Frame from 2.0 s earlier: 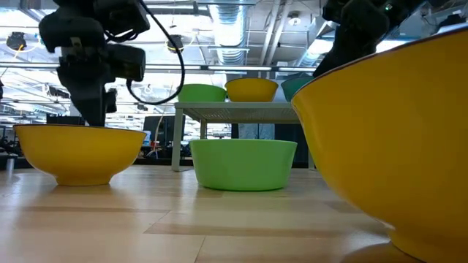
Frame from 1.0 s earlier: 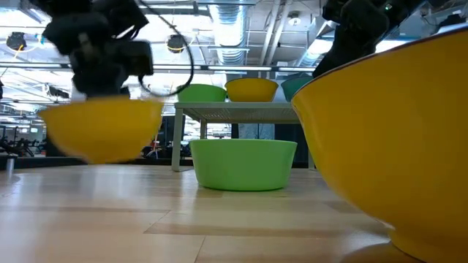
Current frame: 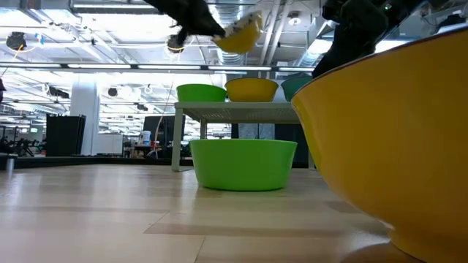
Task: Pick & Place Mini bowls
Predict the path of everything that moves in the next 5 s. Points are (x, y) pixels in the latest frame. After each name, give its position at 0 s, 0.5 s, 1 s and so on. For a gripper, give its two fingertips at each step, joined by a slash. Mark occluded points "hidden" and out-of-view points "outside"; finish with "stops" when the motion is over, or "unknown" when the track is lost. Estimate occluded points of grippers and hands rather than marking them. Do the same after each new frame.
yellow bowl with dark rim: (238, 33) (246, 67) (246, 75) (247, 80) (247, 84) (247, 86) (247, 86) (247, 86) (248, 84) (248, 83) (256, 83)
robot's left gripper: (224, 34)/(224, 34) (232, 65)/(232, 64) (233, 74)/(233, 73) (234, 72)/(235, 71) (236, 83)/(237, 81) (236, 72)/(239, 68) (208, 30)/(208, 30) (182, 60)/(182, 60) (163, 83)/(163, 83) (170, 92)/(170, 92) (182, 95)/(182, 95)
robot's right gripper: (313, 74)/(314, 78) (311, 77)/(312, 80) (311, 77)/(312, 80) (311, 77)/(312, 80) (312, 77)/(313, 80) (312, 78)/(313, 81) (278, 34)/(281, 37) (258, 60)/(258, 60) (252, 77)/(252, 77) (259, 46)/(259, 46) (275, 35)/(275, 36)

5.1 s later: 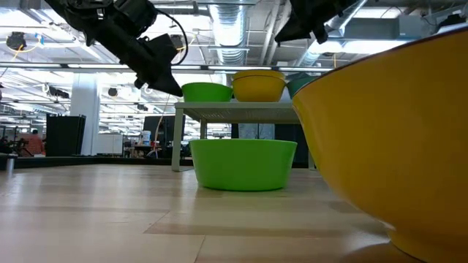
robot's left gripper: (182, 95)/(182, 95) (176, 73)/(176, 73) (172, 48)/(171, 44) (166, 41)/(162, 36) (168, 37)/(164, 32) (172, 26)/(168, 22) stops
robot's right gripper: (275, 39)/(275, 39) (273, 29)/(273, 29) (307, 36)/(307, 36) (299, 59)/(299, 59) (284, 52)/(284, 52) (300, 23)/(298, 35) (334, 85)/(336, 95) (368, 153)/(372, 157) (363, 143)/(364, 144) (308, 27)/(308, 27) (338, 56)/(338, 56)

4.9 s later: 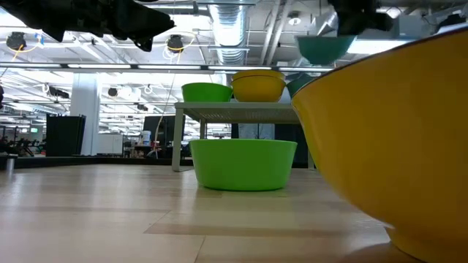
teal bowl: (325, 49) (320, 65) (315, 81) stops
robot's right gripper: (337, 49)/(337, 50) (332, 74)/(333, 75) (326, 86)/(328, 87) (326, 85)/(328, 86) (326, 85)/(328, 86) (321, 83)/(324, 85) (321, 82)/(325, 84) (322, 81)/(325, 83) (321, 81)/(323, 83) (321, 81)/(323, 83) (320, 65)/(322, 67)

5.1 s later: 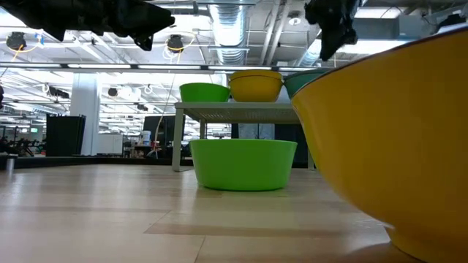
green plastic bowl: (243, 164) (243, 164) (243, 164) (242, 164) (230, 159) (214, 78) (200, 39) (197, 63) (201, 77) stops
robot's left gripper: (173, 19)/(169, 15) (159, 26)/(151, 21) (199, 34)/(179, 22) (214, 143)/(193, 144) (204, 150)/(202, 150) (208, 72)/(208, 72) (195, 15)/(195, 15) (207, 42)/(207, 42) (207, 64)/(207, 64) stops
robot's right gripper: (321, 57)/(323, 59) (341, 16)/(339, 21) (361, 77)/(357, 81) (369, 84)/(365, 89) (383, 67)/(377, 72) (383, 67)/(377, 73) (383, 68)/(378, 74) (369, 73)/(365, 79) (358, 78)/(354, 83) stops

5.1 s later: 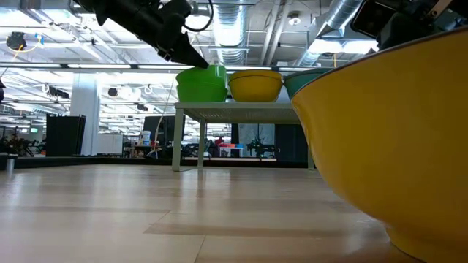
green plastic bowl: (202, 80) (200, 84) (200, 88) (200, 89) (204, 89) (207, 91) stops
robot's left gripper: (206, 66)/(206, 66) (203, 70)/(204, 70) (197, 54)/(198, 54) (161, 83)/(161, 83) (176, 99)/(176, 99) (182, 94)/(182, 94) (182, 54)/(182, 54) (177, 36)/(173, 32) (172, 47)/(168, 44) (169, 55)/(165, 51) (169, 54)/(165, 51)
robot's right gripper: (359, 78)/(355, 83) (359, 78)/(355, 83) (360, 80)/(356, 85) (362, 77)/(359, 83) (363, 79)/(360, 84) (330, 87)/(328, 92) (327, 39)/(319, 58) outside/(315, 28) (394, 56)/(373, 93) (375, 72)/(361, 101) (364, 96)/(349, 119)

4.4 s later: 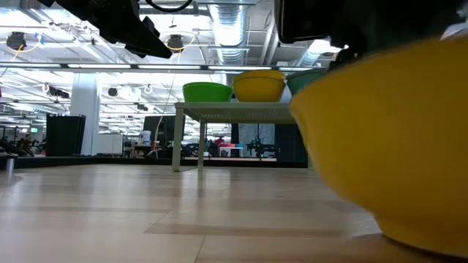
yellow bowl with dark rim: (404, 142) (404, 146) (404, 150) (380, 99) (259, 11) (260, 37) (262, 63) (262, 78) (261, 79) (260, 77) (257, 75)
robot's left gripper: (169, 55)/(165, 51) (169, 54)/(165, 51) (172, 51)/(167, 47) (172, 51)/(167, 47) (173, 48)/(169, 44) (174, 47)/(170, 43) (175, 46)/(171, 42) (175, 45)/(171, 41) stops
robot's right gripper: (388, 107)/(372, 132) (362, 85)/(348, 108) (365, 147)/(352, 161) (341, 113)/(341, 114) (265, 11)/(265, 11) (270, 49)/(270, 49) (271, 66)/(272, 66) (269, 71)/(270, 71) (265, 69)/(265, 69) (265, 81)/(267, 84) (265, 73)/(268, 76)

